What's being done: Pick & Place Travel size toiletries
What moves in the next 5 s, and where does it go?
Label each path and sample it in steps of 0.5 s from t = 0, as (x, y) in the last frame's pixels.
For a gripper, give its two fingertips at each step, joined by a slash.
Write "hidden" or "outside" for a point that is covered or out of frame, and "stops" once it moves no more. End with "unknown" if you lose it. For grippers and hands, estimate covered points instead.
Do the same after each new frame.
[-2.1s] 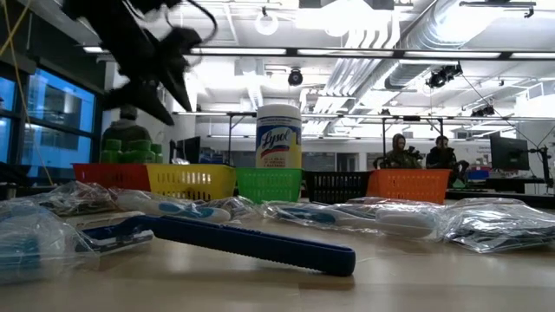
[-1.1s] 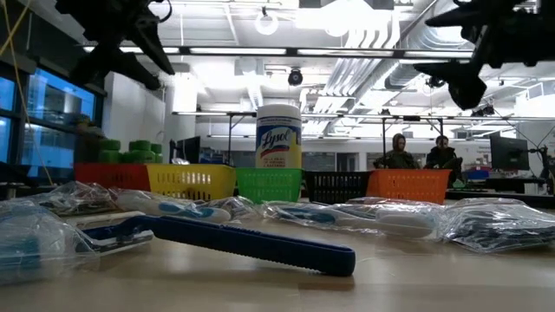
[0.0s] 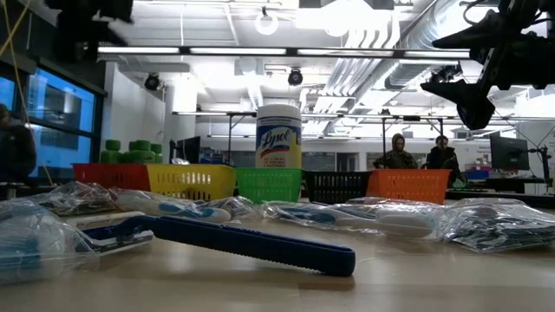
dark toiletry in clear bag: (73, 200) (73, 200) (73, 200) (73, 200) (73, 200) (73, 201) (73, 201) (65, 205) (57, 203) (77, 150) (108, 81)
wrapped white and blue toothbrush: (180, 208) (180, 208) (180, 208) (180, 208) (180, 208) (180, 208) (180, 208) (176, 209) (173, 209) (184, 209) (198, 210)
robot's left gripper: (131, 43)/(135, 23) (69, 71)/(82, 56) (112, 39)/(119, 21) (93, 79)/(109, 61) (73, 133)/(97, 123) (69, 164)/(93, 163) (65, 189)/(94, 187) (39, 210)/(73, 207) (46, 213)/(49, 213) (102, 142)/(102, 142) (122, 82)/(122, 82)

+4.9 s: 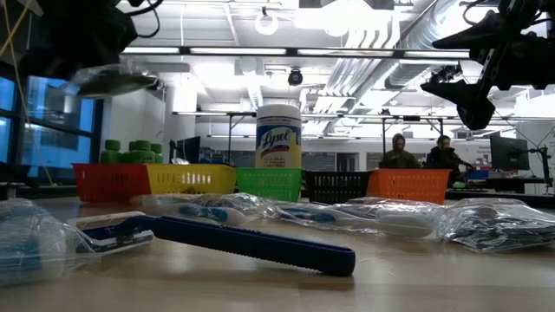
dark toiletry in clear bag: (108, 81) (108, 77) (131, 73) (167, 69) (207, 65) (240, 78) (265, 114) (277, 146) (273, 170) (271, 186) (271, 186)
robot's left gripper: (122, 85)/(122, 85) (126, 80)/(126, 80) (143, 77)/(143, 77) (184, 71)/(184, 71) (206, 60)/(206, 60) (245, 67)/(245, 67) (265, 98)/(265, 98) (272, 136)/(272, 136) (264, 152)/(267, 151) (259, 143)/(273, 136) (226, 101)/(235, 88)

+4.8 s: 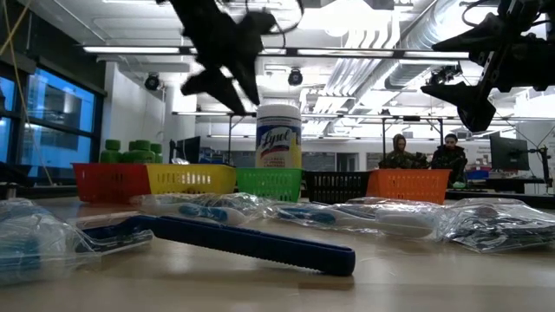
wrapped toothbrush with blue bristles: (31, 239) (31, 239) (31, 239) (31, 239) (31, 238) (39, 236) (75, 227) (149, 138) (234, 12) (253, 11) (271, 9)
blue disposable razor: (213, 244) (213, 244) (213, 244) (213, 244) (213, 244) (222, 243) (264, 239) (290, 237) stops
robot's left gripper: (245, 116)/(258, 107) (169, 81)/(154, 58) (65, 120)/outside (58, 182)/outside (57, 225)/outside (32, 237)/outside outside (86, 123)/(81, 122) (248, 24)/(248, 22) (262, 34)/(262, 33) (271, 20)/(272, 18)

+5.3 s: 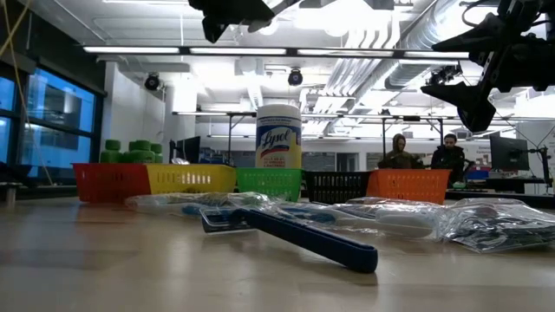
wrapped toothbrush with blue bristles: (282, 8) (282, 8) (283, 9) (283, 9) (283, 9) (283, 9) (282, 8) (282, 9) (286, 21) (303, 57) (326, 100)
robot's left gripper: (271, 21)/(271, 20) (271, 23)/(271, 21) (271, 23)/(271, 21) (271, 23)/(271, 21) (271, 23)/(271, 21) (270, 23)/(271, 22) (270, 22)/(271, 20) (270, 21)/(271, 19) (263, 38)/(267, 16) (224, 50)/(231, 27) (192, 42)/(200, 20)
robot's right gripper: (429, 51)/(421, 89) (428, 53)/(420, 89) (422, 57)/(420, 95) outside/(417, 34) outside/(381, 25) outside/(312, 15) outside/(286, 9) outside (286, 5)/(286, 7) (297, 49)/(297, 51) (328, 90)/(329, 91)

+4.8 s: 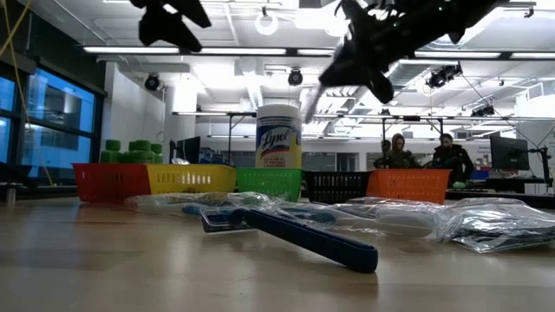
wrapped toothbrush with blue bristles: (323, 87) (332, 120) (342, 154) (344, 162) (336, 172) (330, 177) stops
robot's left gripper: (203, 50)/(211, 28) (184, 27)/(192, 5) (182, 24)/(190, 3) (180, 26)/(188, 5) (180, 26)/(188, 5) (180, 26)/(188, 5) (180, 25)/(186, 3) (174, 30)/(179, 8) (170, 27)/(175, 5) (152, 51)/(153, 28) (146, 76)/(139, 53)
robot's right gripper: (318, 81)/(319, 83) (337, 109)/(338, 109) (339, 138)/(343, 139) (343, 144)/(345, 146) (342, 144)/(352, 150) (342, 137)/(354, 147) (367, 102)/(378, 112) (395, 93)/(405, 105) (418, 142)/(425, 150) stops

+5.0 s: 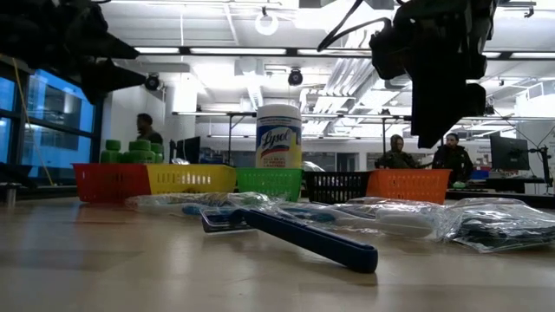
wrapped pink toothbrush: (418, 209) (418, 209) (418, 209) (418, 209) (418, 209) (418, 209) (418, 209) (409, 186) (388, 127) (351, 110) (333, 121)
robot's left gripper: (146, 76)/(139, 53) (143, 85)/(133, 62) (143, 88)/(135, 67) stops
robot's right gripper: (416, 138)/(422, 148) (421, 137)/(428, 148) (409, 140)/(418, 149) (402, 140)/(411, 149) (411, 183)/(423, 185) (413, 202)/(424, 200) (410, 220)/(421, 217) (416, 220)/(418, 220) (380, 116)/(383, 117) (325, 105)/(327, 106) (326, 125)/(327, 125)

